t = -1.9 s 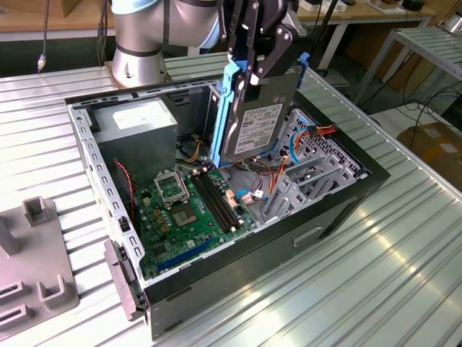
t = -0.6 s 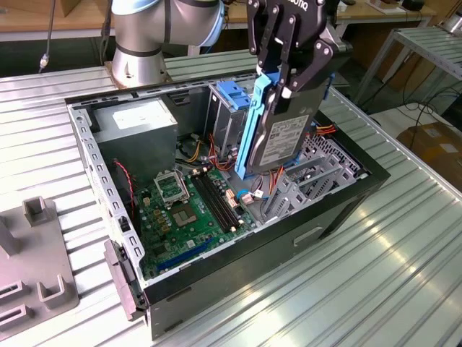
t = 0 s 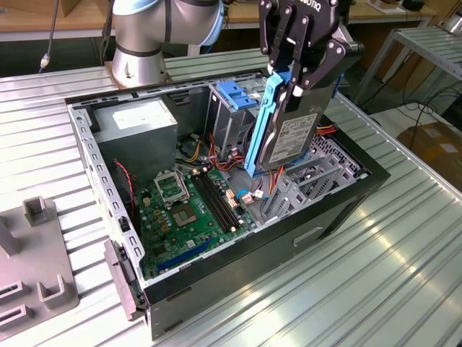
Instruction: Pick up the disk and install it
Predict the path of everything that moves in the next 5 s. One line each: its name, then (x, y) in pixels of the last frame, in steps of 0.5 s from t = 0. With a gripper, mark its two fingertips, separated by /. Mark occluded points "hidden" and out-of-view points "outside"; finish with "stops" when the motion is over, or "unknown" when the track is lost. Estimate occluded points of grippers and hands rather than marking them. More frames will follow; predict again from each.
hard disk in blue caddy: (292, 123) (295, 124) (300, 126) (305, 127) (312, 127) (318, 127) (321, 127) (324, 128) (328, 128) stops
gripper: (275, 97)/(289, 109) (280, 98)/(293, 110) (282, 102)/(295, 114) (290, 101)/(303, 113) (297, 102)/(310, 114) (303, 102)/(316, 113) (314, 101)/(327, 113) (319, 101)/(333, 112) (320, 101)/(333, 113) stops

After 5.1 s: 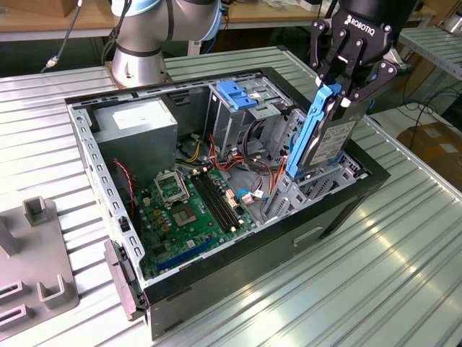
hard disk in blue caddy: (331, 129) (332, 131) (332, 133) (332, 134) (332, 135) (331, 136) (331, 137) (329, 140) (328, 142) (325, 147) (323, 150)
gripper: (321, 105)/(334, 116) (322, 107)/(335, 119) (322, 108)/(335, 120) (323, 110)/(336, 122) (323, 111)/(336, 123) (323, 112)/(336, 124) (322, 114)/(335, 125) (321, 115)/(334, 127) (319, 119)/(332, 131) (318, 122)/(330, 134) (315, 127)/(327, 138)

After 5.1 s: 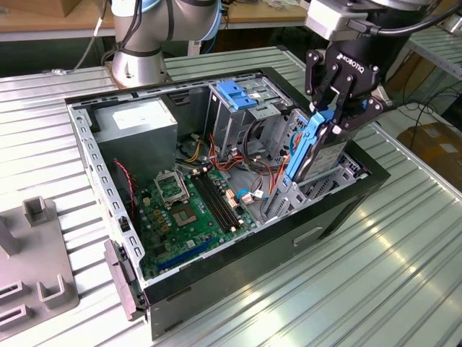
hard disk in blue caddy: (323, 151) (320, 155) (318, 158) (315, 162) (313, 166) (310, 170) (308, 174) (306, 178) (305, 179) (305, 181) (301, 187)
gripper: (315, 127)/(327, 139) (313, 131)/(325, 142) (311, 135)/(323, 146) (308, 139)/(320, 151) (306, 145)/(316, 156) (303, 150)/(314, 161) (301, 154)/(311, 165) (299, 158)/(309, 169) stops

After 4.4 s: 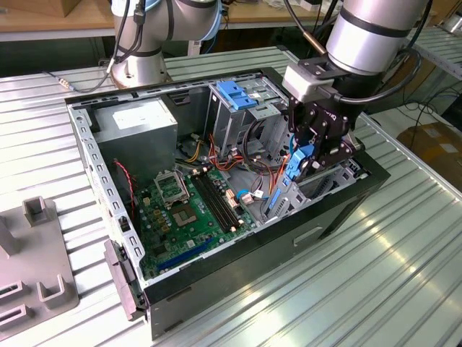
hard disk in blue caddy: (305, 179) (302, 186) (298, 192) stops
gripper: (298, 159)/(309, 170) (297, 157)/(310, 171) (297, 157)/(310, 171) (301, 163)/(305, 167) (303, 165)/(303, 165) (303, 165)/(303, 166) (302, 165)/(303, 166) (304, 165)/(304, 165) (307, 164)/(307, 165) stops

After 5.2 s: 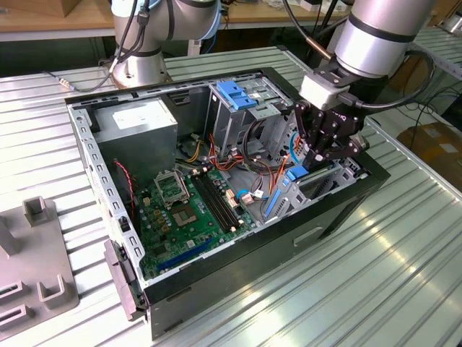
gripper: (310, 162)/(311, 163) (312, 160)/(313, 161) (314, 156)/(315, 157) (316, 155)/(316, 155) (317, 154)/(318, 154) (320, 152)/(321, 153) (326, 149)/(326, 149) (328, 145)/(329, 146) (330, 142)/(330, 142) (330, 141)/(331, 142) (331, 138)/(332, 138)

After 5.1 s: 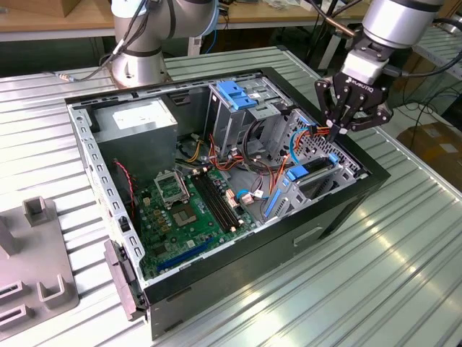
gripper: (331, 136)/(331, 137) (330, 132)/(330, 133) (330, 132)/(331, 132) (331, 130)/(331, 130) (331, 127)/(331, 127) stops

